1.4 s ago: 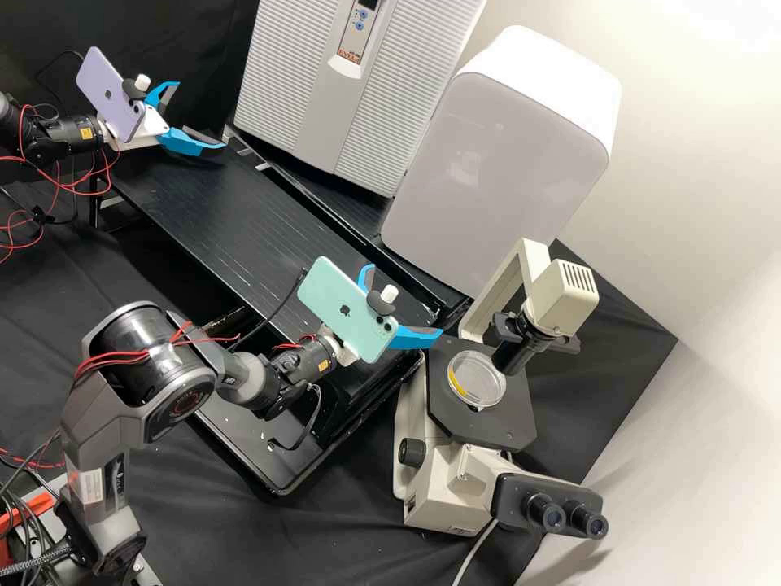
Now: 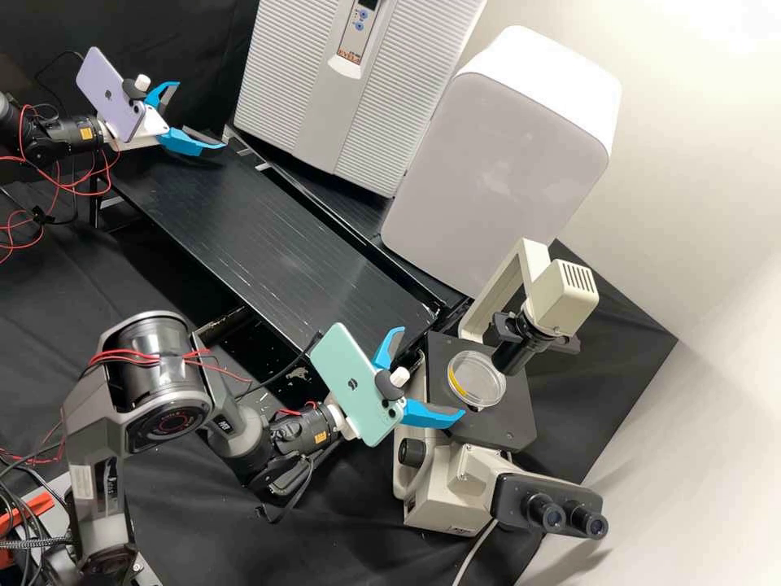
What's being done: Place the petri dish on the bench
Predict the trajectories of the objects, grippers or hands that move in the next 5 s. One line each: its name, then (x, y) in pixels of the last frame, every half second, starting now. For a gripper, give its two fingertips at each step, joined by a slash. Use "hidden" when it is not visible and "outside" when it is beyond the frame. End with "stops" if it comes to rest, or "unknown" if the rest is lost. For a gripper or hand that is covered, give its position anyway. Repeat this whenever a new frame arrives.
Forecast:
clear petri dish with yellow tape: (476, 380) (476, 380) (476, 380) (476, 380) (476, 380) (476, 380) (476, 377) (475, 376) (420, 348) (362, 309) (351, 305)
right gripper: (404, 328)/(465, 411) (426, 330)/(485, 411) (437, 331)/(496, 411) (447, 334)/(504, 417) (454, 336)/(509, 419) (459, 338)/(505, 409) (464, 341)/(503, 400) (464, 342)/(502, 397) (408, 314)/(451, 366) (343, 279)/(395, 319) (331, 277)/(383, 313)

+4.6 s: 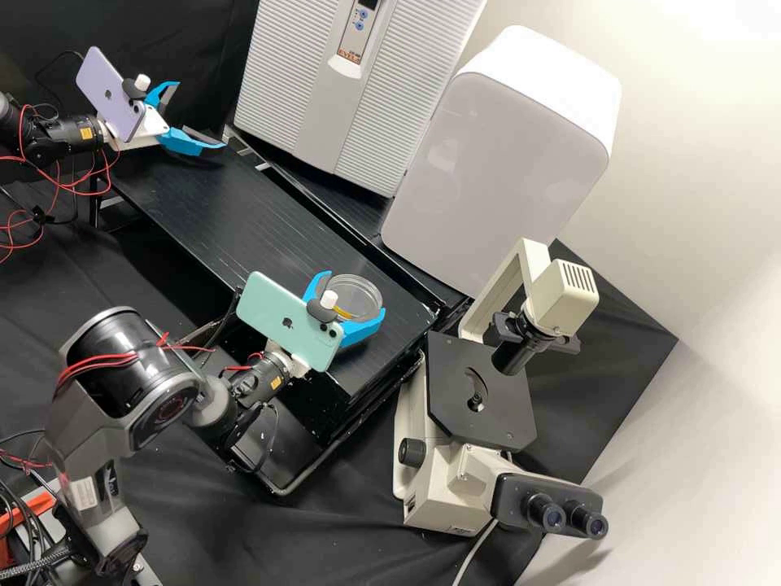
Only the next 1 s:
clear petri dish with yellow tape: (351, 302) (351, 306) (367, 316)
right gripper: (331, 272)/(384, 309) (331, 278)/(383, 314) (345, 289)/(403, 337)

